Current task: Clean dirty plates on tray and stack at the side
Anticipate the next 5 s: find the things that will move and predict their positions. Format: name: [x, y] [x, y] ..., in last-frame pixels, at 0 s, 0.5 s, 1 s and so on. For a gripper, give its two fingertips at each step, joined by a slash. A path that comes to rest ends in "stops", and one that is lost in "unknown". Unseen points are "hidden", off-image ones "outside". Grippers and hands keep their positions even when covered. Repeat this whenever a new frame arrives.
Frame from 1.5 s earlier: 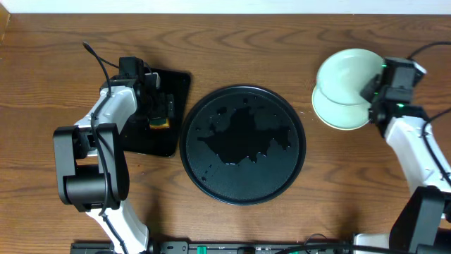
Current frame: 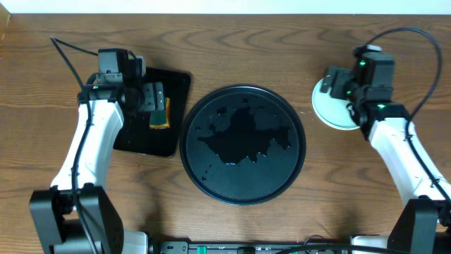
robot's left gripper: [130, 100]/[161, 98] [126, 130]/[157, 124] [120, 145]/[153, 140] [112, 142]/[148, 137] [113, 142]/[149, 137] [115, 143]/[150, 138] stops
robot's right gripper: [326, 72]/[360, 78] [311, 108]/[345, 108] [309, 116]/[344, 114] [315, 120]/[352, 118] [315, 121]/[352, 119] [320, 133]/[357, 131] [330, 126]/[371, 125] [343, 132]/[384, 135] [338, 143]/[377, 145] stops

